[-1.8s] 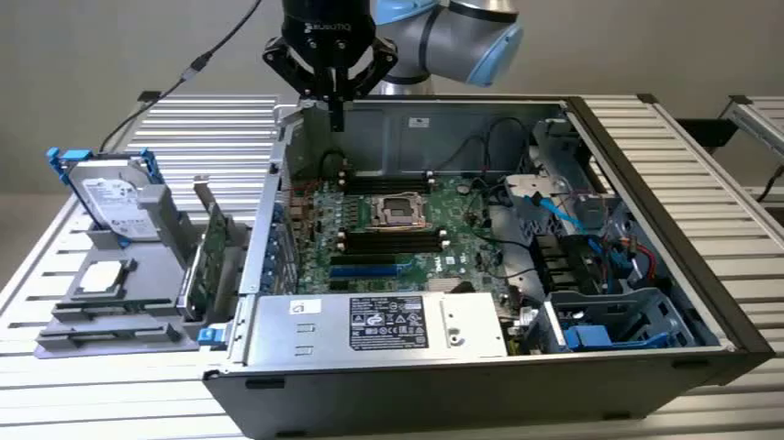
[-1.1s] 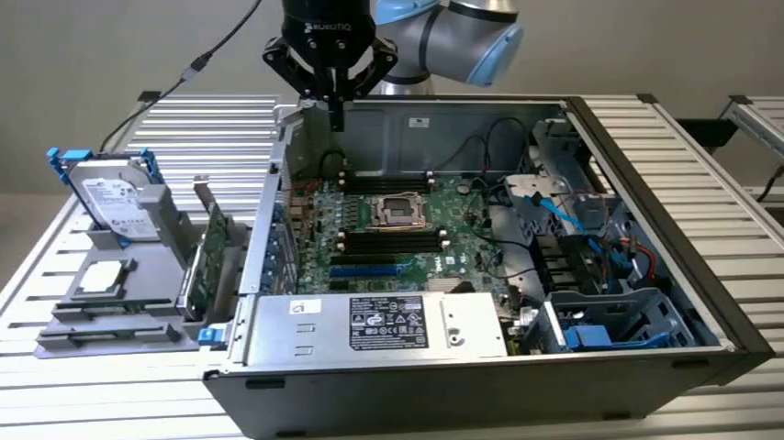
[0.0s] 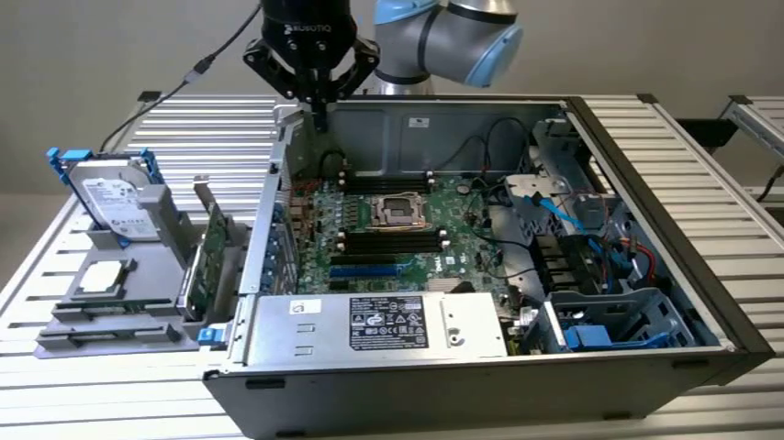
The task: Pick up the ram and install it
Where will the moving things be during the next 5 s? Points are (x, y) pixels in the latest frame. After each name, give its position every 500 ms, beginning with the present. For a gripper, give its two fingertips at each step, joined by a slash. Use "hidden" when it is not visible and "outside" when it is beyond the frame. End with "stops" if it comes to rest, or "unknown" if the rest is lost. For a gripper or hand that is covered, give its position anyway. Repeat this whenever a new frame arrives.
gripper: (321, 129)/(320, 129) (300, 132)/(299, 132) (278, 136)/(278, 136) (257, 141)/(256, 141) (235, 146)/(235, 146) (216, 152)/(215, 152) (201, 159)/(200, 159) (187, 165)/(187, 165) (172, 172)/(172, 172) (157, 178)/(156, 178) (141, 184)/(141, 184)

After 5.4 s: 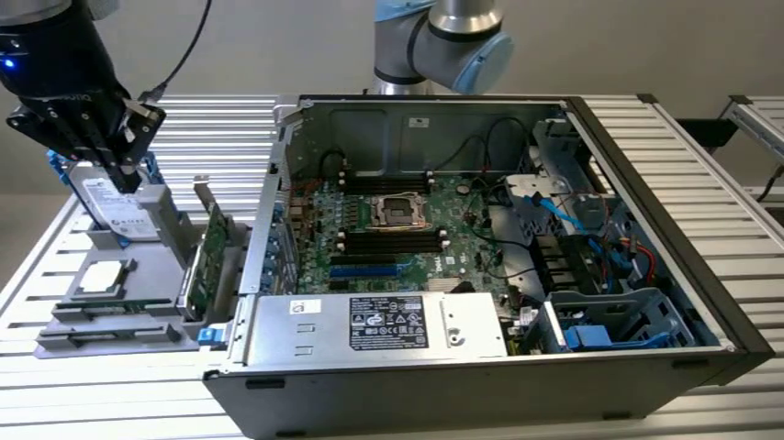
gripper: (130, 189)/(129, 189) (121, 196)/(120, 196) (113, 202)/(113, 202) (105, 209)/(105, 209) (98, 216)/(97, 216) (92, 221)/(91, 221) (89, 227)/(88, 227) stops

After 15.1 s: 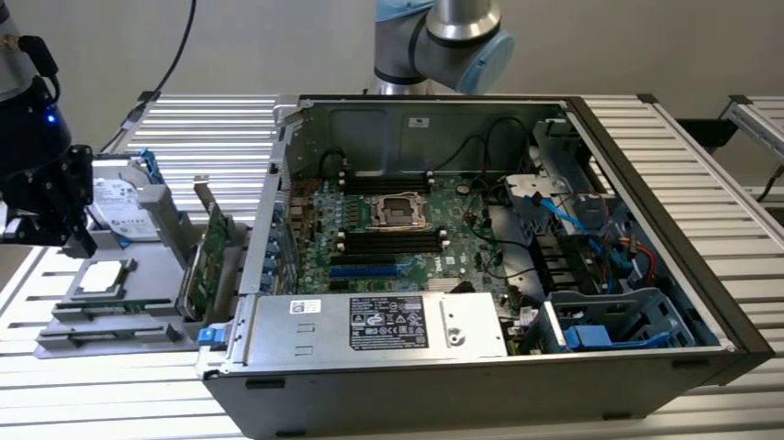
gripper: (83, 256)/(83, 256) (83, 256)/(83, 256) (86, 250)/(80, 262) (89, 252)/(80, 267) (91, 258)/(82, 273) (92, 263)/(84, 278) (94, 268)/(86, 283) (95, 275)/(87, 290) (96, 282)/(88, 298) (96, 291)/(88, 307) (97, 300)/(90, 316)

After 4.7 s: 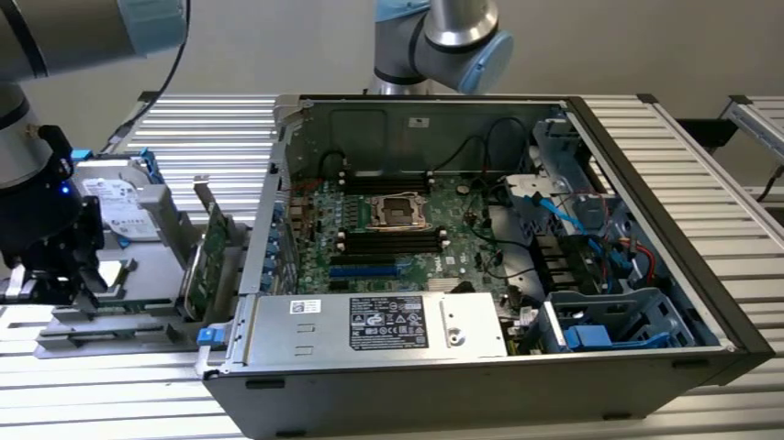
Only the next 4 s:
gripper: (96, 295)/(88, 311) (98, 303)/(90, 319) (99, 308)/(92, 324) (101, 313)/(94, 329) (103, 317)/(97, 332) (105, 320)/(100, 335) (107, 323)/(102, 338) (110, 326)/(105, 342) (114, 329)/(109, 345)

